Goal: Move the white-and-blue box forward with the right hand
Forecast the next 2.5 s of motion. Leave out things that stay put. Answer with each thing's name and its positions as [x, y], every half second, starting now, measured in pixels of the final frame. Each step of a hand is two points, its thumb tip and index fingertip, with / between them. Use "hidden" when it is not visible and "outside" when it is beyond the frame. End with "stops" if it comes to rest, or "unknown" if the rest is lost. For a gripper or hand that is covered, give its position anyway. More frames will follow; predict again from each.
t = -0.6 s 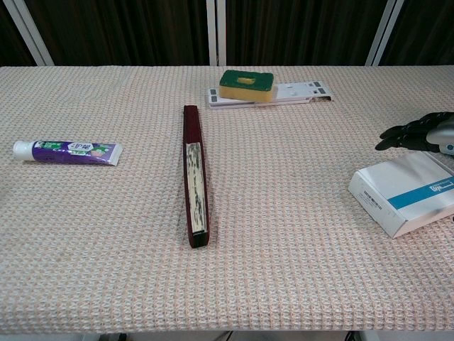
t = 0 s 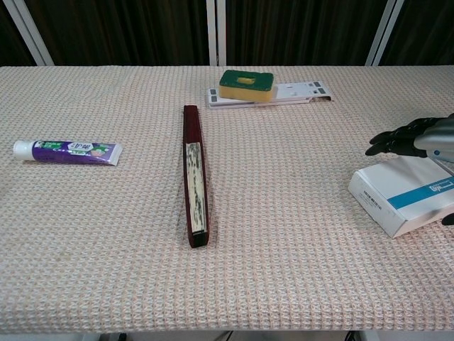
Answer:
white-and-blue box: [408, 193] [397, 190] [354, 127] [263, 104] [249, 126] [248, 127]
right robot hand: [443, 222]/[366, 153] [416, 222]/[348, 157] [360, 160]/[314, 93] [265, 131]/[224, 76] [260, 141]/[216, 83] outside

